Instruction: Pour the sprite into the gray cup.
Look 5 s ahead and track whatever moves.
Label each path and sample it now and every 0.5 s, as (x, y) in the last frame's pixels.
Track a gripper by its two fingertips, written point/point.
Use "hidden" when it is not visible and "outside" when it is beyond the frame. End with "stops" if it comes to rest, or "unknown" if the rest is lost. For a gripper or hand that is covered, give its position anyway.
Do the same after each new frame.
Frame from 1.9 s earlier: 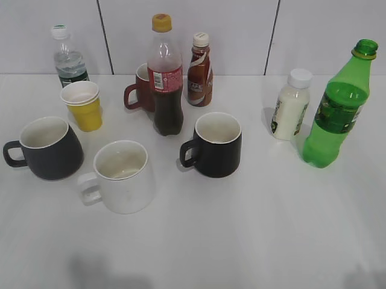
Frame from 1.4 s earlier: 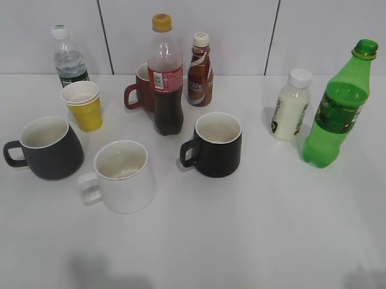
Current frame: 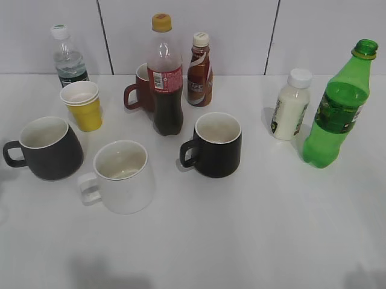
gray cup: (47, 149) (47, 149) (47, 149) (47, 149) (47, 149) (50, 149) (53, 150) (56, 151) (50, 117) (43, 86) (44, 87)
robot's left gripper: outside outside outside/(16, 152) (7, 168)/(27, 168) (16, 164)/(33, 164) (18, 156)/(34, 156) (26, 151)/(36, 151) (31, 149)/(35, 149) (16, 98)/(20, 99) (18, 73)/(23, 74) (20, 74)/(24, 74)
robot's right gripper: outside outside outside outside outside outside outside outside outside outside (339, 132)/(376, 125)

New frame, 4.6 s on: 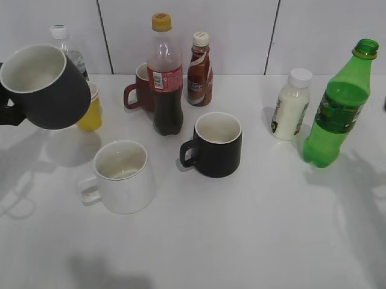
gray cup: (43, 86) (45, 87) (71, 106) (108, 124) (160, 147) (198, 176) (205, 175) stops
green Sprite bottle: (339, 107) (339, 106) (341, 100) (337, 90) (306, 84) (275, 89) (271, 86) (272, 82) (273, 80) (273, 78) (273, 76)
robot's left gripper: (19, 73)/(23, 74) (20, 74)/(24, 75) (36, 85)/(40, 86) (85, 94)/(89, 96) (152, 110)/(156, 113) (180, 136)/(183, 140) (183, 131)/(186, 135) stops
robot's right gripper: outside (334, 132)/(372, 127) (316, 116)/(341, 114) (323, 103)/(345, 93) (275, 111)/(288, 85) (270, 104)/(275, 74) (269, 95)/(270, 64) (269, 92)/(269, 62) (270, 90)/(270, 60) (270, 87)/(269, 56) (270, 86)/(269, 55)

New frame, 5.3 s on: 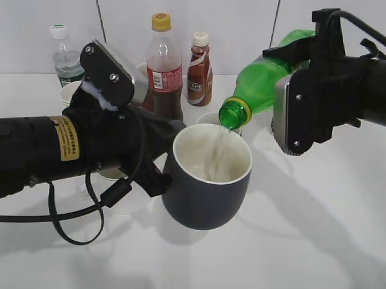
gray cup: (206, 176) (145, 106) (74, 70) (30, 99) (39, 124) (48, 148) stops
green Sprite bottle: (273, 75) (317, 65) (352, 73) (359, 95) (356, 91) (353, 87) (355, 101) (344, 123) (341, 123) stops
robot's left gripper: (183, 132)/(186, 136) (177, 103)/(180, 106) (9, 61)/(13, 61) (7, 106)/(11, 106) (22, 140)/(26, 141) (17, 153)/(26, 153) (1, 146)/(18, 148) outside/(1, 117) outside outside outside
robot's right gripper: (270, 86)/(269, 55) (264, 77)/(283, 51) (343, 92)/(371, 89) (335, 98)/(363, 95) (329, 94)/(356, 91) (329, 94)/(356, 91) (331, 113)/(358, 112) (316, 133)/(351, 131) (342, 39)/outside outside outside

